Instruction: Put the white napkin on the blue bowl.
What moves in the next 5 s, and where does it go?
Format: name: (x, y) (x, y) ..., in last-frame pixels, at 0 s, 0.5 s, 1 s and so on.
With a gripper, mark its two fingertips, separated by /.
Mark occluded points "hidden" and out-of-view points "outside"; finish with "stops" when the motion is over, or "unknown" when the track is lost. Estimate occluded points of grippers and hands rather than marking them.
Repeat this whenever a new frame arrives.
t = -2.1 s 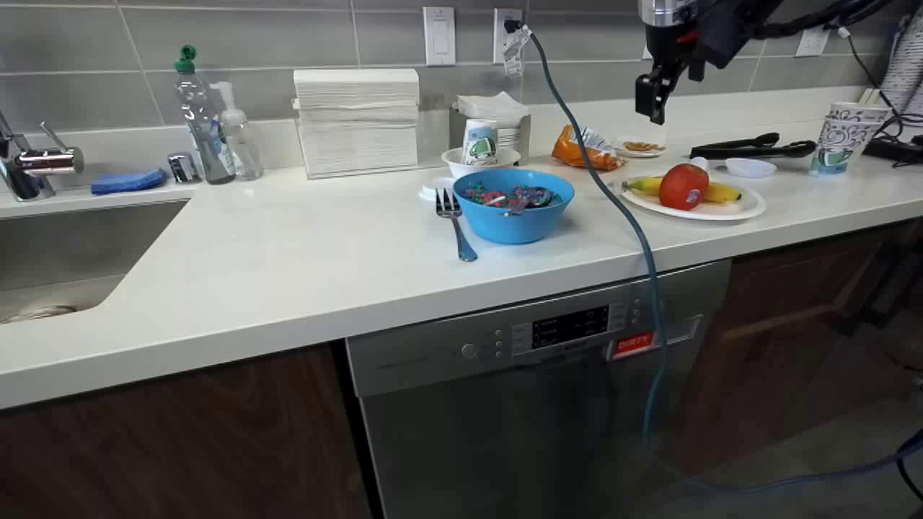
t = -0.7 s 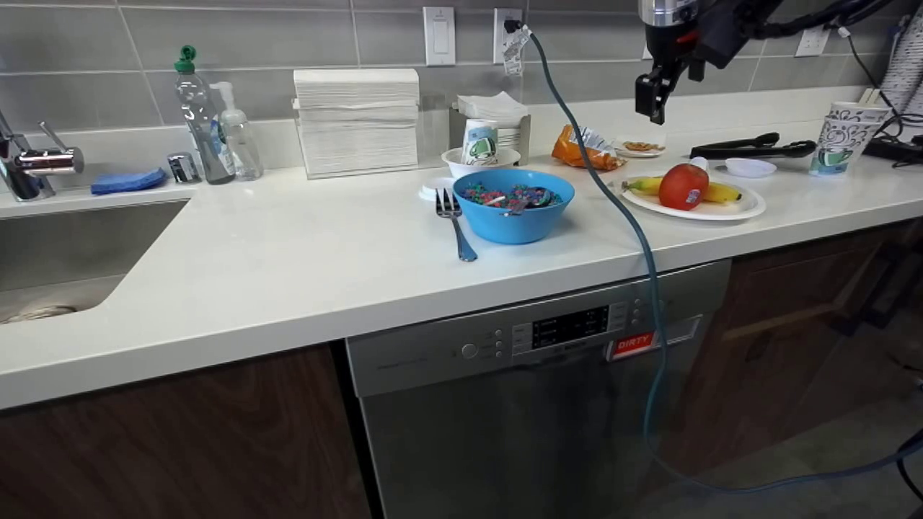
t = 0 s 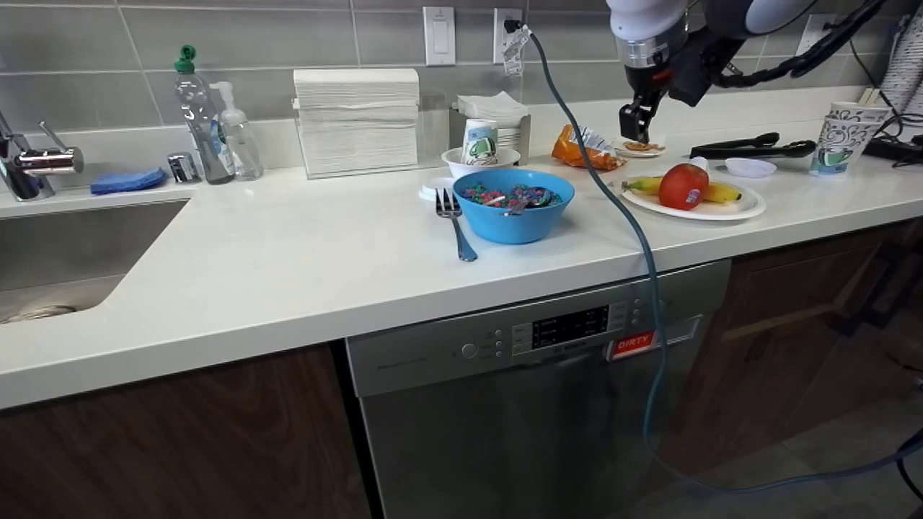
white paper plate: (694, 199) (694, 199) (694, 199) (694, 199) (695, 199) (698, 199) (700, 196) (701, 185) (703, 173) (704, 182) (702, 189)
red apple with sticker: (684, 186) (684, 186) (684, 186) (684, 186) (684, 186) (686, 186) (686, 184) (682, 177) (674, 169) (668, 173) (669, 174)
yellow banana: (684, 189) (684, 189) (684, 189) (684, 189) (685, 189) (689, 189) (693, 187) (694, 179) (695, 168) (697, 176) (697, 180)
gripper: (674, 98)/(644, 138) (667, 113)/(639, 154) (656, 127)/(630, 169) (657, 135)/(634, 175) (653, 139)/(634, 177) (652, 144)/(638, 176) (644, 150)/(636, 179) (638, 163)/(635, 180) (636, 179)/(635, 182) (639, 175)/(639, 177) (645, 169)/(644, 170)

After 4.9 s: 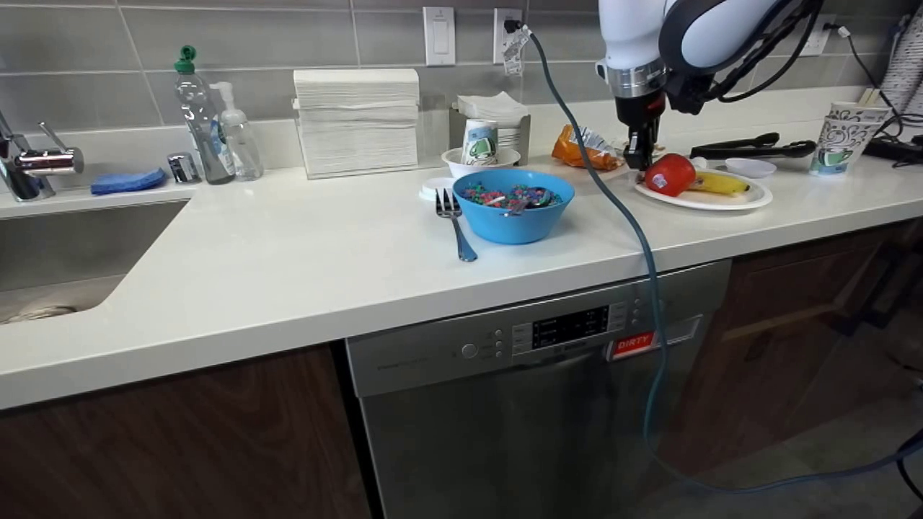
white napkin: (639, 172) (639, 165) (642, 156) (642, 144) (640, 128) (627, 96) (612, 62) (557, 52) (521, 48) (500, 76) (496, 129)
gripper: (645, 170)/(644, 171) (639, 151)/(638, 153) (646, 132)/(645, 134) (662, 116)/(662, 118) (659, 81)/(658, 83) (657, 32)/(656, 34) outside outside outside (526, 8)/(524, 12) (514, 101)/(512, 104)

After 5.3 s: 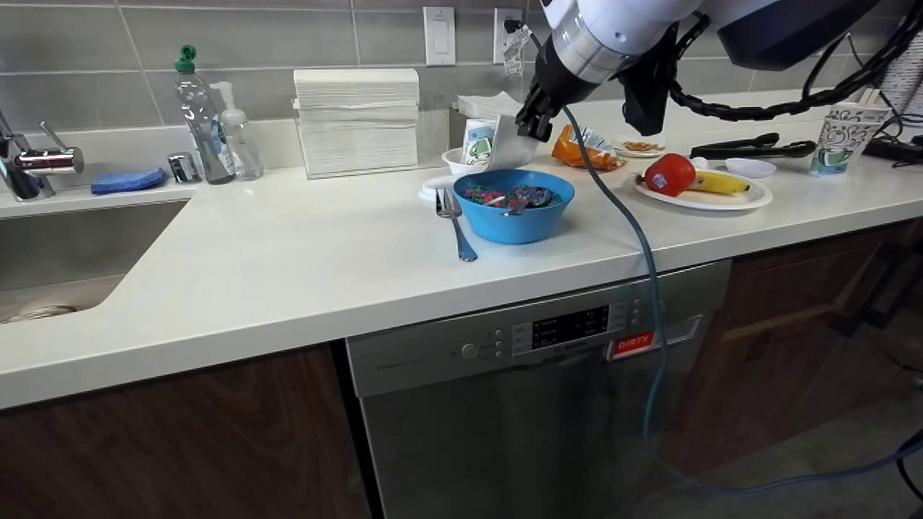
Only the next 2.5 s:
white napkin: (493, 157) (500, 167) (506, 177) (512, 183) (517, 184) (522, 184)
gripper: (520, 121)/(519, 125) (534, 148)/(534, 151) (543, 164)/(544, 167) (543, 171)/(549, 187) (556, 124)/(568, 162) (637, 63)/(635, 76)

